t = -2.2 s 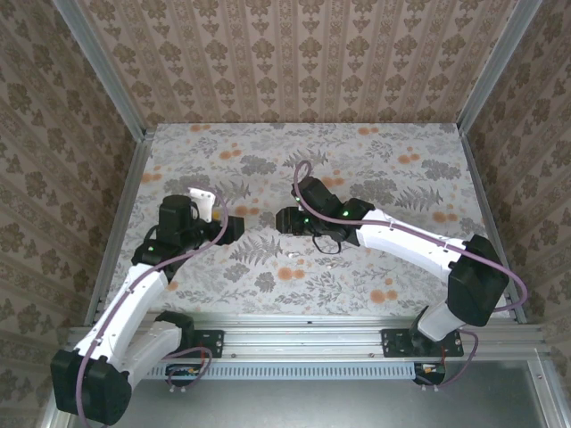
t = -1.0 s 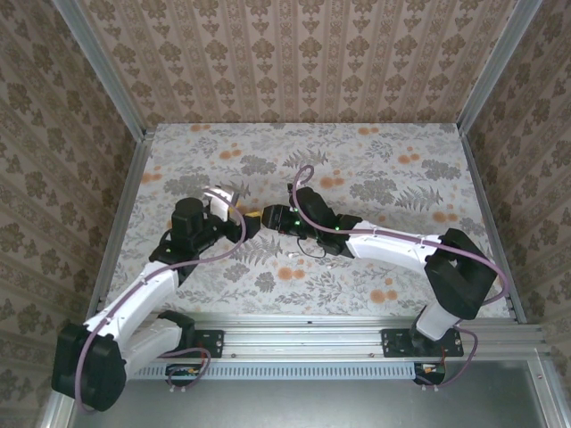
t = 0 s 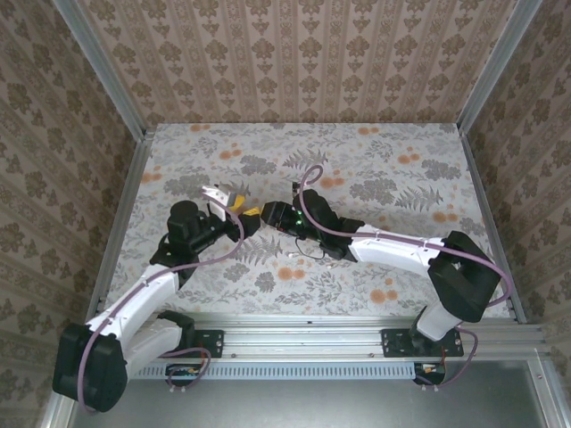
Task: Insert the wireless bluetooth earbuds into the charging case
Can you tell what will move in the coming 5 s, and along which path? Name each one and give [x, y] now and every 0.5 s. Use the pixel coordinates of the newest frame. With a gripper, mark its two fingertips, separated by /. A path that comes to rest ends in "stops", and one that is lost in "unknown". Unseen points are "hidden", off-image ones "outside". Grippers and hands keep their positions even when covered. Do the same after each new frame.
white charging case: hidden hidden [260, 212] [258, 213] [256, 214] [256, 215] [260, 214] [266, 214] [273, 211] [282, 215] [285, 221]
robot's left gripper: [245, 199]/[262, 211] [250, 207]/[265, 222] [252, 210]/[266, 226] [250, 207]/[264, 224] [251, 208]/[262, 221] [254, 211]/[258, 216] [259, 214]/[261, 218] [262, 214]/[264, 217] [271, 210]/[273, 213] [278, 216]/[279, 221] [279, 221]/[280, 225]
robot's right gripper: [262, 211]/[273, 216] [261, 197]/[269, 203] [255, 204]/[263, 209] [254, 206]/[261, 211] [251, 208]/[258, 213] [251, 210]/[257, 214] [270, 201]/[284, 202] [296, 199]/[313, 191] [303, 215]/[314, 197] [305, 235]/[307, 212] [293, 236]/[290, 215]

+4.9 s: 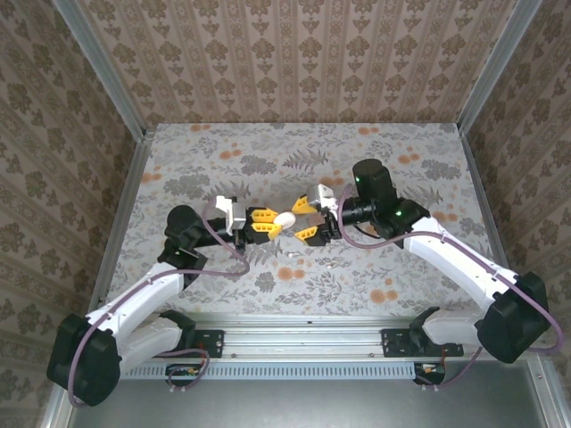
white charging case: [284, 220] [289, 223] [295, 225] [299, 230] [297, 241] [295, 250] [296, 250] [296, 249] [296, 248] [294, 244] [295, 241]
robot's left gripper: [280, 220]/[280, 225] [281, 223]/[281, 228] [281, 220]/[283, 235] [281, 221]/[286, 243] [281, 238]/[285, 261] [285, 238]/[288, 260] [288, 246]/[290, 262] [290, 249]/[290, 259] [291, 248]/[292, 253] [293, 243]/[294, 249] [296, 241]/[297, 246]
robot's right gripper: [295, 235]/[293, 213] [291, 236]/[288, 221] [292, 231]/[291, 225] [307, 229]/[307, 224] [302, 238]/[302, 233] [302, 254]/[301, 250] [298, 256]/[298, 251] [295, 255]/[294, 250] [298, 258]/[297, 239] [296, 252]/[297, 231] [303, 245]/[305, 222]

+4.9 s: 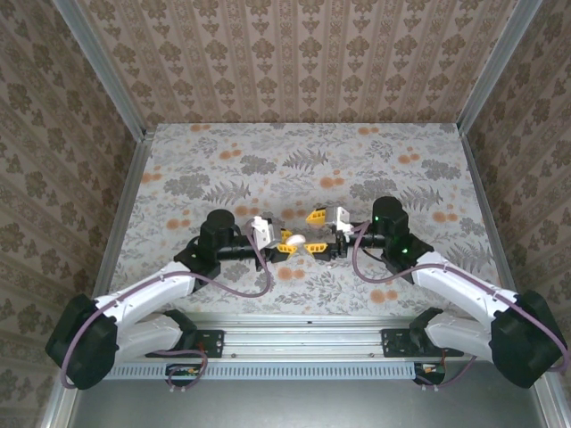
white charging case: [294, 241] [296, 240] [295, 238] [295, 236] [286, 234] [259, 223] [246, 223] [244, 224] stops
robot's left gripper: [296, 241]/[297, 247] [297, 241]/[298, 246] [296, 239]/[297, 245] [296, 239]/[297, 245] [288, 237]/[289, 243] [259, 226]/[263, 231] [247, 226]/[251, 230] [246, 227]/[250, 231] stops
robot's right gripper: [303, 245]/[306, 222] [300, 245]/[302, 223] [299, 240]/[301, 219] [305, 226]/[310, 207] [310, 219]/[318, 201] [316, 230]/[320, 215] [301, 248]/[299, 234] [296, 254]/[293, 242] [293, 255]/[289, 245] [292, 257]/[289, 249] [290, 253]/[289, 250]

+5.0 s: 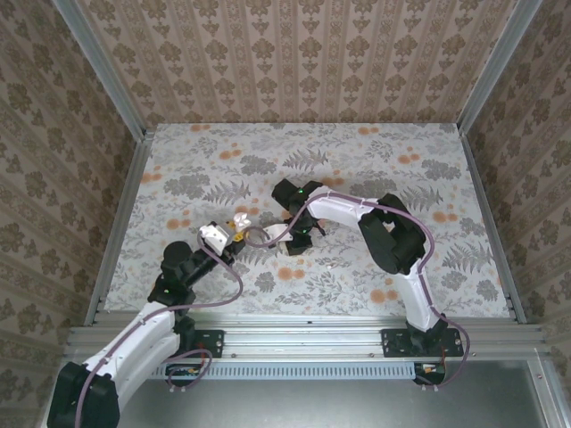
white charging case: [241, 222] [257, 219] [270, 215] [274, 214] [278, 212] [279, 211] [277, 211] [276, 210] [274, 209] [274, 212] [275, 219]
white earbud: hidden hidden [299, 227] [292, 219] [286, 210] [283, 206] [281, 206] [279, 205] [277, 206] [276, 211] [276, 219]
robot's left gripper: [242, 225]/[246, 229] [248, 229]/[252, 232] [275, 217]/[279, 222] [281, 215]/[284, 220] [282, 216]/[285, 221] [280, 214]/[283, 218] stops
robot's right gripper: [290, 253]/[289, 250] [297, 246]/[297, 243] [299, 226]/[301, 222] [297, 213]/[299, 208] [286, 211]/[288, 206] [279, 210]/[281, 205] [279, 208]/[281, 203] [279, 206]/[281, 201] [275, 209]/[277, 204] [274, 213]/[278, 202] [288, 217]/[292, 204]

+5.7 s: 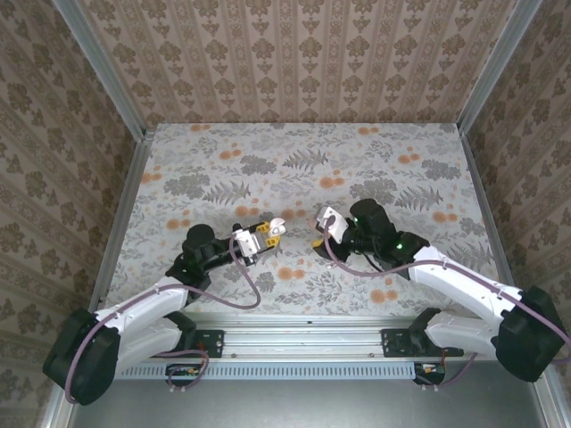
white charging case: [276, 227] [276, 227] [276, 229] [275, 228] [273, 228] [272, 226] [272, 226] [275, 226] [282, 219] [290, 210] [292, 207]
white earbud: [277, 230] [277, 230] [277, 232] [276, 231] [274, 230] [273, 229] [273, 229] [276, 229] [283, 222] [291, 213] [294, 210]
white earbud: [331, 265] [331, 265] [331, 265] [331, 265] [331, 265] hidden hidden hidden hidden [300, 207] [297, 204]
robot's left gripper: [276, 230]/[278, 235] [275, 229]/[277, 235] [275, 231]/[277, 236] [274, 230]/[276, 236] [272, 230]/[275, 235] [271, 228]/[274, 234] [271, 228]/[273, 234] [273, 229]/[276, 235] [284, 222]/[287, 227] [290, 213]/[293, 218] [293, 210]/[296, 215]
robot's right gripper: [313, 243]/[319, 232] [325, 245]/[336, 239] [337, 255]/[346, 244] [340, 261]/[338, 247] [334, 266]/[330, 255] [330, 270]/[326, 262] [329, 267]/[327, 263] [325, 249]/[324, 244] [314, 228]/[315, 223] [300, 210]/[301, 205] [297, 205]/[299, 201]

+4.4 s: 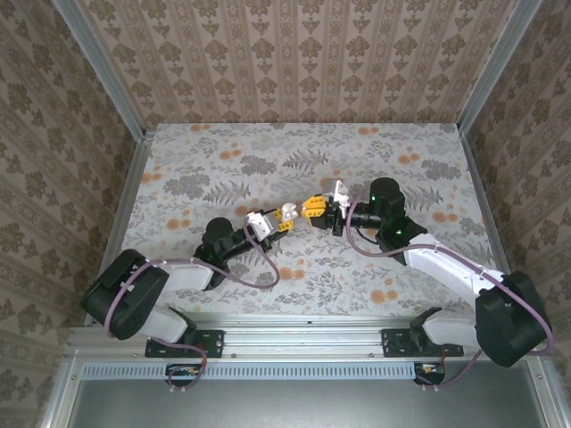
robot's left gripper: [289, 215]/[292, 220] [293, 210]/[296, 215] [295, 210]/[298, 215] stops
robot's right gripper: [302, 212]/[303, 207] [296, 207]/[298, 202] [298, 200]/[300, 196] [300, 200]/[302, 196] [299, 199]/[301, 195] [298, 199]/[300, 196] [297, 200]/[299, 196] [295, 201]/[297, 198] [295, 202]/[297, 198] [296, 202]/[299, 199] [302, 194]/[306, 191]

